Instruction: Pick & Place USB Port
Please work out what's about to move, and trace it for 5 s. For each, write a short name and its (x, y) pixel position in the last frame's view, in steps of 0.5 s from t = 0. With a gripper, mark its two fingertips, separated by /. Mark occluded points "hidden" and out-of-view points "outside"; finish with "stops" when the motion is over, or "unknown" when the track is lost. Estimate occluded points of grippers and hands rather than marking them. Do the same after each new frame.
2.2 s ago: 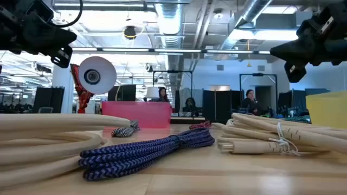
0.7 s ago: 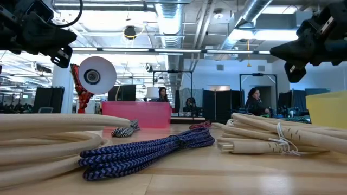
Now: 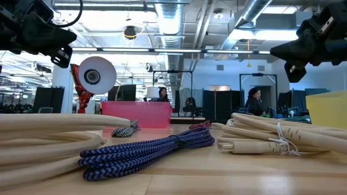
robot's left gripper: (75, 37)/(74, 36) (75, 37)/(74, 36) (75, 37)/(74, 36) (75, 37)/(74, 36) (75, 37)/(74, 36) (75, 37)/(75, 36) (81, 39)/(81, 38) (81, 34)/(81, 34) (87, 13)/(86, 12) outside (114, 8)/(114, 7)
robot's right gripper: (271, 52)/(270, 52) (271, 52)/(270, 52) (271, 52)/(270, 52) (271, 52)/(270, 52) (270, 52)/(270, 52) (270, 52)/(270, 53) (270, 50)/(269, 50) (269, 47)/(269, 47) (269, 35)/(269, 36) (274, 16)/(273, 17) (270, 57)/(271, 57)

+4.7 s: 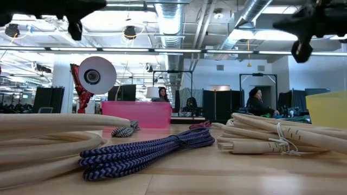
green braided cable: (288, 121) (288, 121) (288, 121) (287, 121) (283, 118) (287, 103) (308, 76) (328, 49) hidden hidden hidden
robot's right gripper: (272, 28)/(272, 29) (266, 68)/(266, 68) (257, 93)/(257, 93) (261, 118)/(266, 119) (264, 128)/(266, 128) (253, 99)/(253, 99) (286, 40)/(286, 41) outside outside outside outside

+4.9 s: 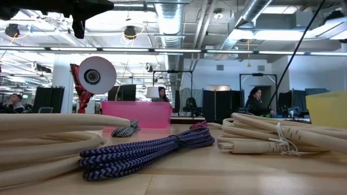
white coiled cable: (240, 127) (240, 127) (240, 127) (240, 127) (239, 127) (239, 121) (241, 105) (226, 70) (193, 29) (165, 24) (144, 20)
robot's left gripper: (114, 5)/(114, 5) (114, 5)/(114, 5) (114, 5)/(114, 5) (114, 6)/(114, 5) (114, 5)/(114, 5) (114, 5)/(114, 5) (114, 5)/(114, 5) (114, 5)/(114, 4) (123, 10)/outside (130, 9)/outside (130, 4)/outside
robot's right gripper: outside (316, 59)/(318, 64) (275, 90)/(280, 91) (260, 113)/(265, 113) (262, 129)/(274, 125) (267, 134)/(270, 132) (270, 115)/(270, 115) (236, 73)/(236, 73) (201, 45)/(201, 45) (174, 36)/(174, 36) (152, 35)/(152, 35)

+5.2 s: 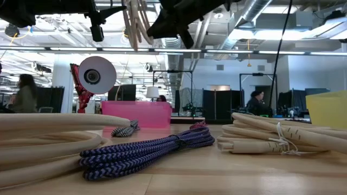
white coiled cable: (138, 18) (137, 18) (139, 24) (139, 52) (140, 80) (145, 82) (135, 80) hidden hidden hidden hidden
robot's left gripper: (130, 5)/outside outside (130, 1)/outside (134, 20)/(134, 19) (137, 55)/(137, 54) (144, 59)/(144, 58) (140, 60)/(140, 59) (148, 72)/(149, 71) (149, 77)/(152, 75) (149, 27)/(150, 22) outside
robot's right gripper: (148, 36)/(148, 36) (150, 38)/(150, 38) (162, 28)/(165, 33) (193, 16)/(198, 25) (213, 24)/(218, 32) (214, 26)/(218, 32) (214, 29)/(219, 34) (214, 31)/(219, 36) (215, 31)/(219, 36) (216, 24)/(218, 32) (211, 19)/(213, 27)

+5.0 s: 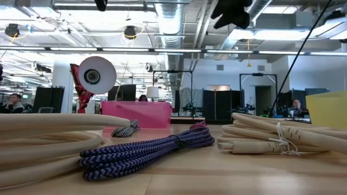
red braided cable: (198, 126) (198, 126) (198, 126) (198, 126) (198, 126) (197, 126) (199, 116) (203, 98) (224, 71) (271, 30) hidden
robot's right gripper: (211, 19)/(213, 27) (201, 9)/(204, 18) (198, 21)/(203, 31) (193, 72)/(205, 80) (192, 107)/(206, 111) (189, 123)/(203, 126) (194, 126)/(199, 127) (197, 113)/(198, 113) (215, 67)/(215, 67) (263, 30)/(263, 30) outside

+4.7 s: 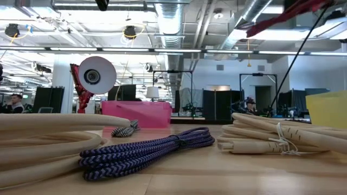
robot's right gripper: (286, 14)/(286, 14) outside outside outside outside outside outside outside outside (286, 12)/(285, 21) (251, 46)/(256, 53)

